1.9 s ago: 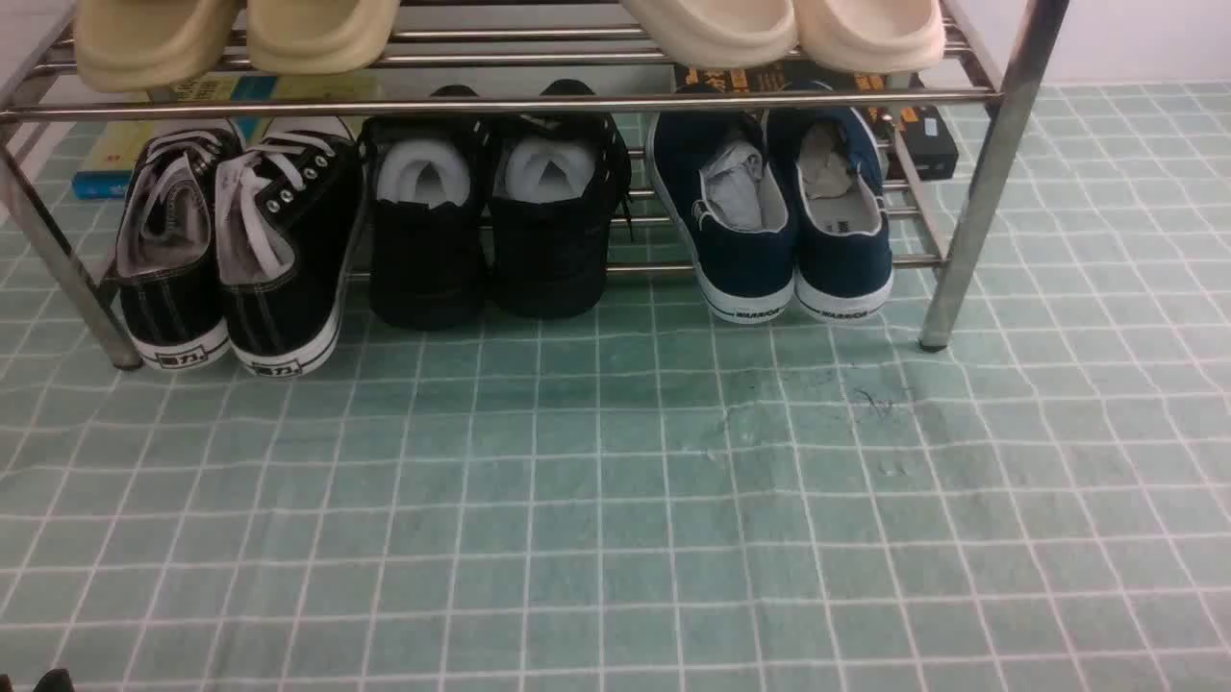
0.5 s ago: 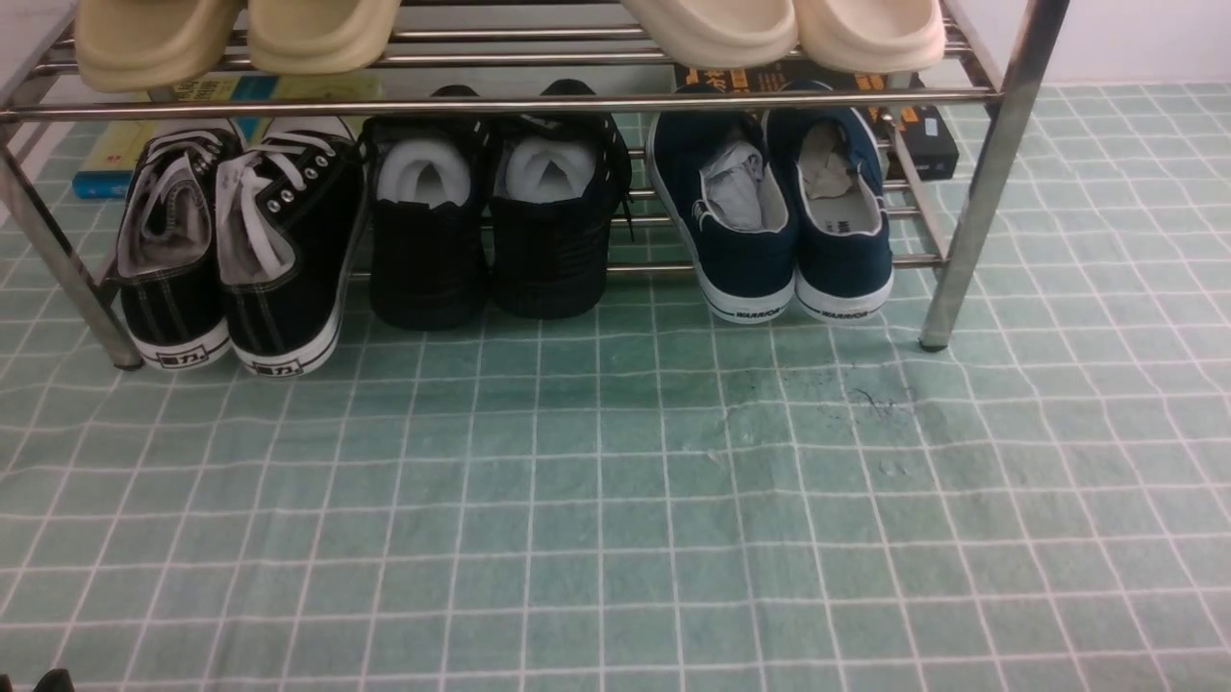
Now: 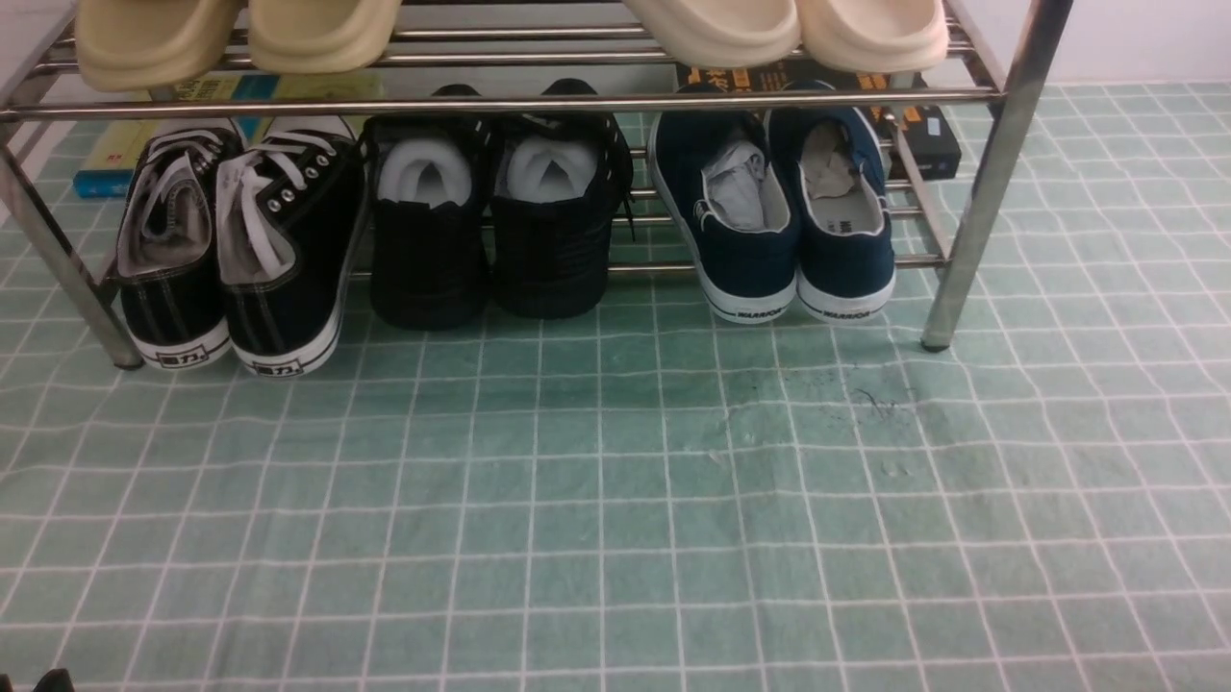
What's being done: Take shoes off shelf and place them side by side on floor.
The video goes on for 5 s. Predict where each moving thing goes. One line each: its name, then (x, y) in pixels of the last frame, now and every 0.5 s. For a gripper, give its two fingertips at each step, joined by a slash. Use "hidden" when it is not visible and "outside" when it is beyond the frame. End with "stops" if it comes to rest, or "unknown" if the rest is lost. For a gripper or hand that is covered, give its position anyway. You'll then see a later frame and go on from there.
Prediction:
navy slip-on shoe: (723, 208) (723, 208) (723, 208) (723, 208) (723, 208) (719, 206) (705, 198) (705, 253) (708, 324) (711, 395) (707, 434)
robot's right gripper: outside outside (928, 563)/(930, 563) (739, 279)/(777, 267) (682, 227)/(732, 204) (702, 235)/(708, 233) (671, 162)/(679, 160) (768, 282)/(777, 279) (724, 420)/(733, 417) (671, 426)/(679, 424) (628, 430)/(695, 416)

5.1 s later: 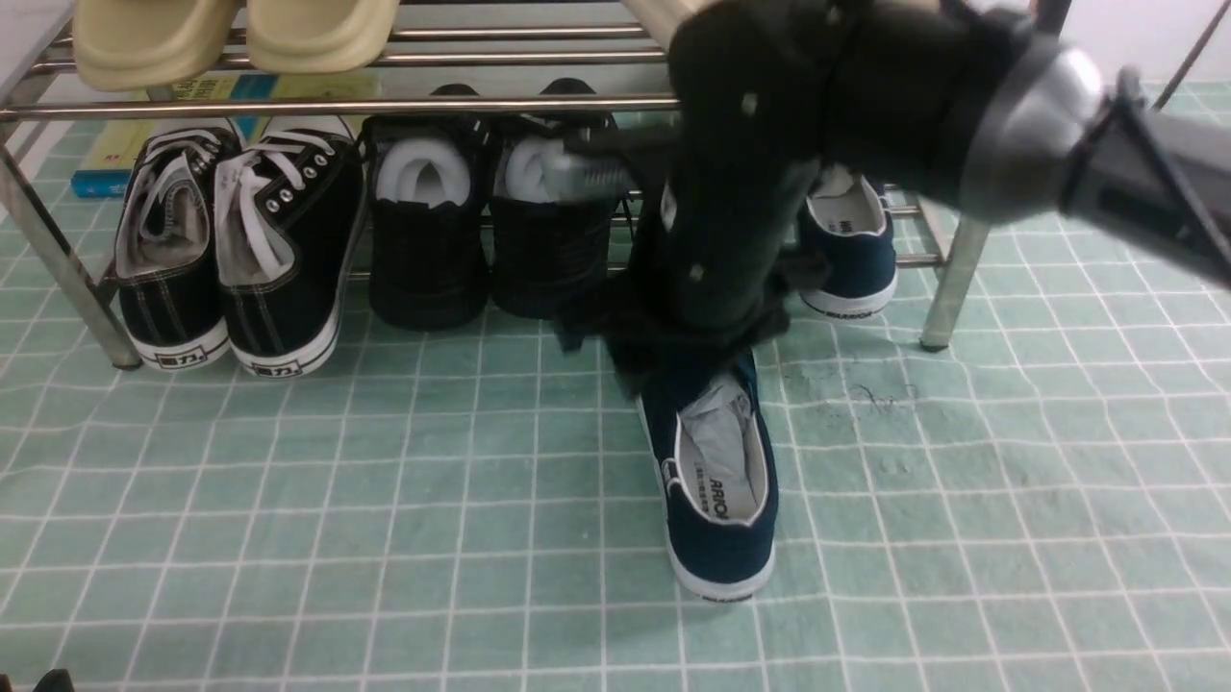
navy slip-on shoe: (831, 204) (831, 204) (836, 212) (852, 218) (918, 315) (910, 404) (869, 396) (833, 421) (826, 432) (836, 436) (842, 437)
cream slipper: hidden hidden (852, 12) (815, 76) (806, 92) stops
robot's right gripper: (631, 381)/(706, 361) (774, 203)/(838, 192) (807, 238)/(815, 236) (829, 205)/(835, 205) (933, 360)/(940, 359) (873, 383)/(879, 383) (827, 392)/(832, 392) (778, 450)/(794, 447) (791, 455)/(851, 438) (827, 469)/(831, 468) (845, 476)/(855, 473)

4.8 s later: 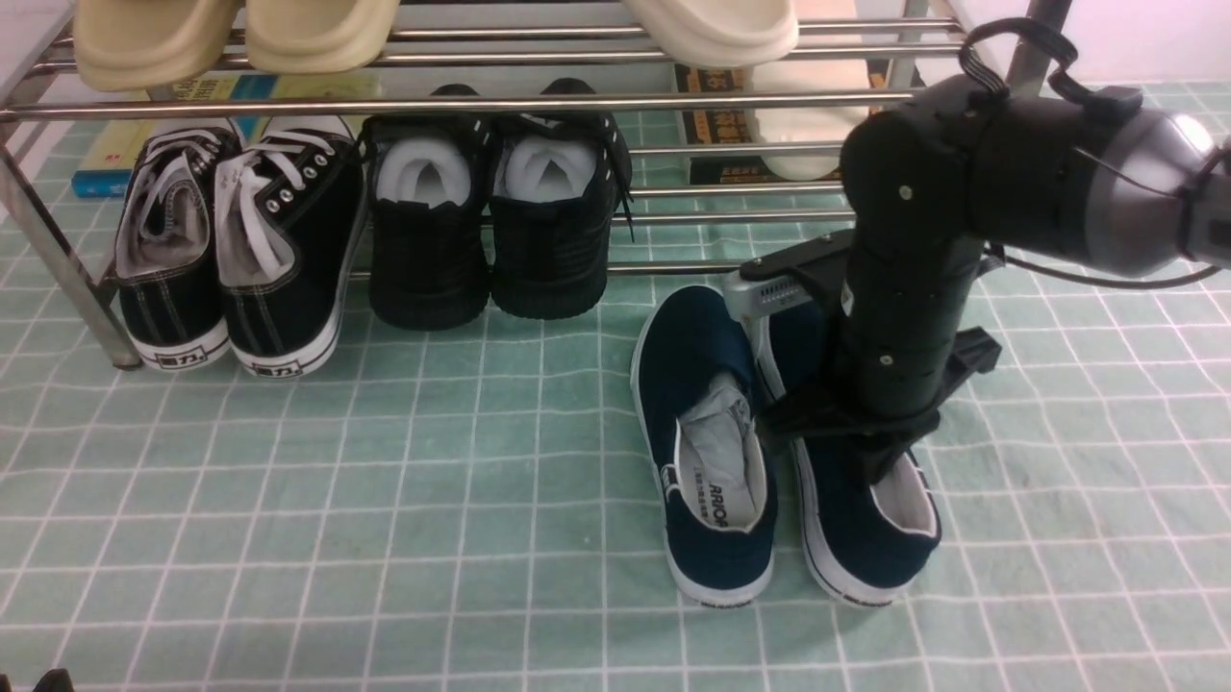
robot's right gripper: (857, 476)/(861, 474) (795, 432)/(848, 416) (905, 233)/(906, 233) (1125, 385)/(1125, 385) (1093, 526)/(1094, 525) (1093, 559)/(1095, 557) outside outside outside stops

